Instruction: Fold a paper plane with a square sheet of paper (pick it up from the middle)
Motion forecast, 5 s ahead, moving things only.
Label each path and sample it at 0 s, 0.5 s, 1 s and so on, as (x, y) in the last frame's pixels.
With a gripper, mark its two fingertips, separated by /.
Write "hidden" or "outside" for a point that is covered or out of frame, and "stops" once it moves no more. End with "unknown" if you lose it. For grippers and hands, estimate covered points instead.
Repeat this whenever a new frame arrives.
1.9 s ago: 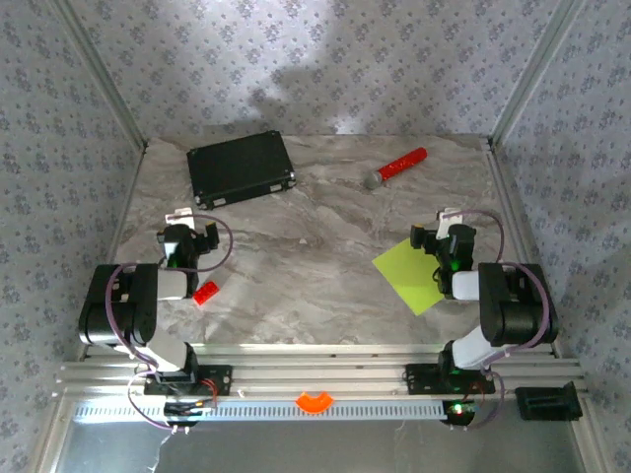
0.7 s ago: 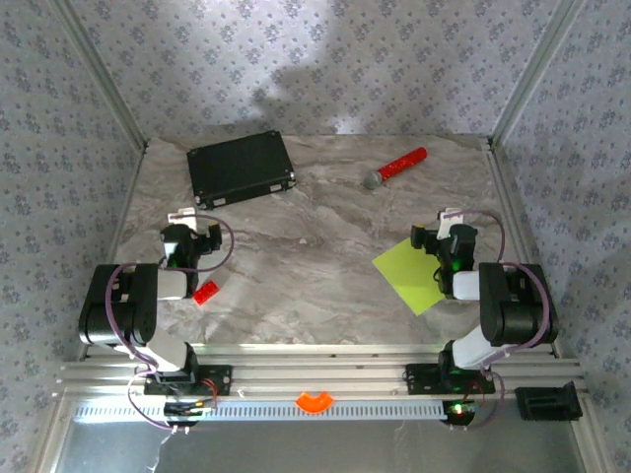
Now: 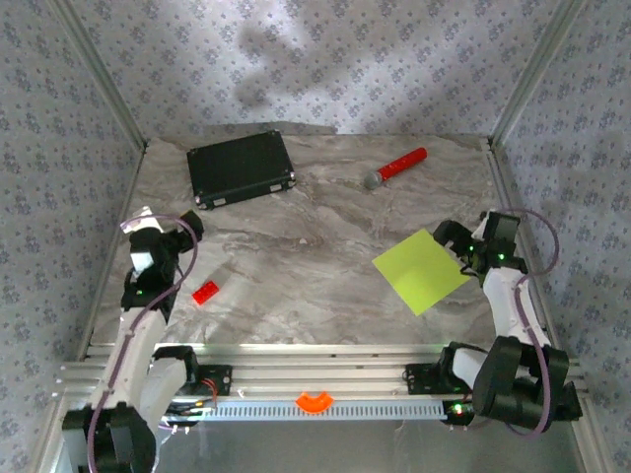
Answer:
lime green paper sheet: (422, 272) (422, 272) (389, 270) (356, 268) (348, 269) (323, 269) (315, 270) stops
robot's left gripper: (156, 232)/(187, 214) (185, 248)/(210, 229) (186, 250)/(213, 232) (193, 252)/(219, 233) (206, 261)/(228, 240) (215, 265)/(237, 244) (238, 256)/(267, 242) (289, 258)/(323, 258) (291, 263)/(325, 262) (299, 263)/(333, 263) (298, 264)/(331, 264)
robot's right gripper: (441, 232)/(467, 251) (399, 259)/(425, 275) (370, 267)/(398, 275) (334, 275)/(364, 274) (343, 260)/(371, 267) (310, 266)/(337, 264) (322, 237)/(349, 240) (382, 250)/(405, 267) (380, 255)/(403, 273) (380, 260)/(403, 278) (380, 263)/(404, 281)

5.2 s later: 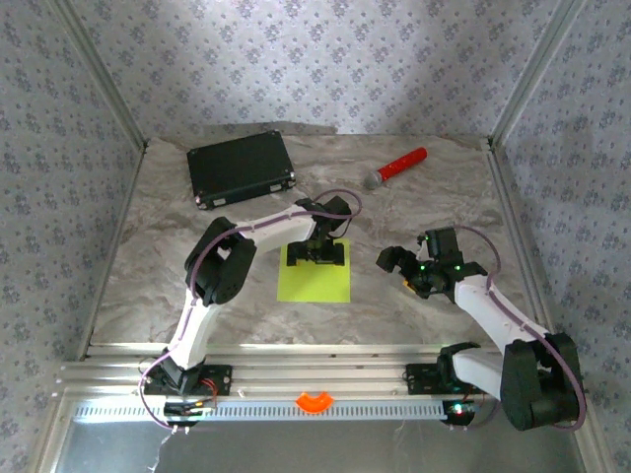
lime green paper sheet: (314, 270) (313, 271) (313, 271) (313, 271) (313, 271) (313, 271) (315, 270) (331, 264) (343, 266) (344, 268) (338, 272)
robot's left gripper: (298, 264)/(331, 264) (296, 263)/(330, 264) (296, 264)/(329, 265) (296, 265)/(329, 265) (297, 265)/(329, 265) (298, 264)/(328, 265) (307, 266)/(323, 267) (331, 253)/(344, 250) (332, 262)/(343, 255) (334, 265)/(346, 260) (319, 268)/(338, 263)
robot's right gripper: (380, 263)/(404, 281) (379, 264)/(403, 282) (379, 265)/(403, 283) (378, 265)/(402, 284) (378, 265)/(402, 284) (377, 266)/(401, 284) (379, 266)/(403, 285) (384, 261)/(407, 280) (384, 256)/(405, 274) (372, 259)/(389, 273) (358, 268)/(371, 276)

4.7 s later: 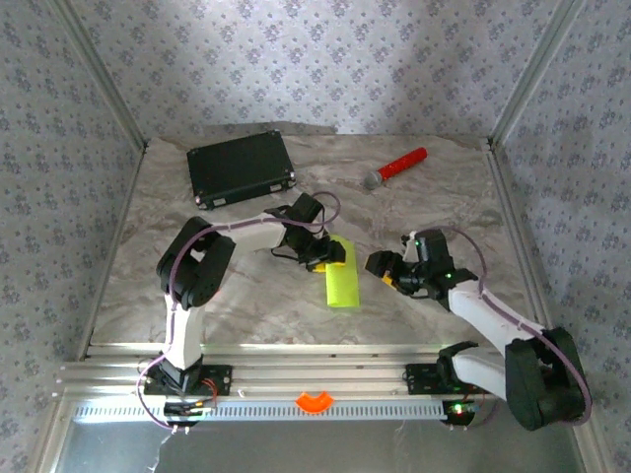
lime green paper sheet: (341, 271) (336, 272) (332, 273) (331, 274) (329, 274) (321, 276) stops
robot's left gripper: (329, 268)/(343, 264) (314, 267)/(334, 262) (307, 266)/(328, 263) (308, 266)/(328, 266) (307, 266)/(328, 265) (295, 263)/(315, 259) (301, 274)/(319, 271) (302, 274)/(316, 272) stops
robot's right gripper: (366, 266)/(382, 277) (355, 271)/(365, 276) (343, 274)/(346, 275) (342, 278)/(346, 280) (339, 284)/(340, 285) (328, 288)/(330, 289) (328, 288)/(330, 289) (330, 274)/(337, 278) (359, 266)/(366, 271) stops

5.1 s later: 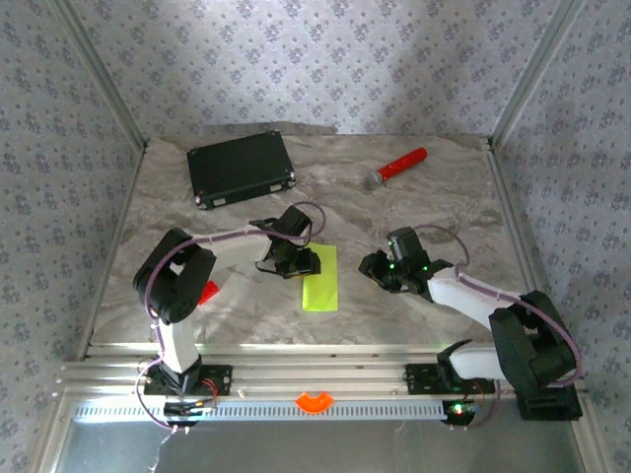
robot's right gripper: (362, 268)/(369, 274) (362, 269)/(370, 275) (362, 269)/(370, 275) (362, 270)/(370, 276) (362, 270)/(369, 276) (361, 271)/(368, 277) (349, 272)/(353, 275) (339, 274)/(341, 276) (343, 270)/(344, 271) (340, 271)/(340, 271) (329, 272)/(329, 272)

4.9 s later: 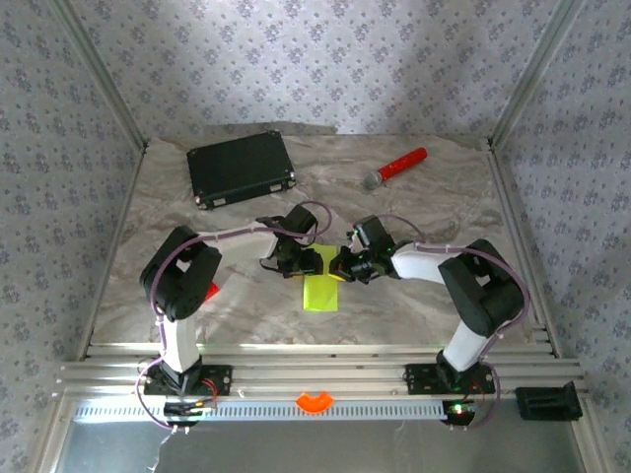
lime green paper sheet: (320, 278) (320, 278) (320, 279) (326, 280) (335, 281) stops
robot's left gripper: (300, 277)/(315, 275) (300, 277)/(315, 276) (300, 277)/(315, 276) (301, 273)/(319, 272) (316, 255)/(316, 254) (331, 265)/(331, 265) (325, 278)/(325, 278) (319, 277)/(320, 277) (320, 272)/(320, 272) (320, 264)/(321, 264) (318, 264)/(319, 264)
robot's right gripper: (330, 273)/(330, 273) (328, 275)/(328, 275) (328, 276)/(328, 276) (333, 279)/(334, 279) (343, 281)/(344, 281) stops

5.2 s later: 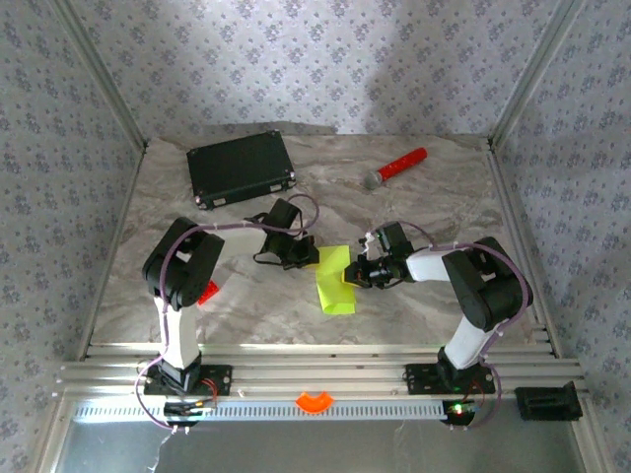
robot's left gripper: (317, 263)/(318, 262) (324, 259)/(324, 259) (318, 252)/(318, 252) (311, 244)/(311, 243) (326, 250)/(326, 250) (315, 242)/(315, 242) (326, 253)/(327, 253) (327, 276)/(328, 276) (316, 283)/(318, 282) (329, 276)/(330, 275) (320, 289)/(321, 289)

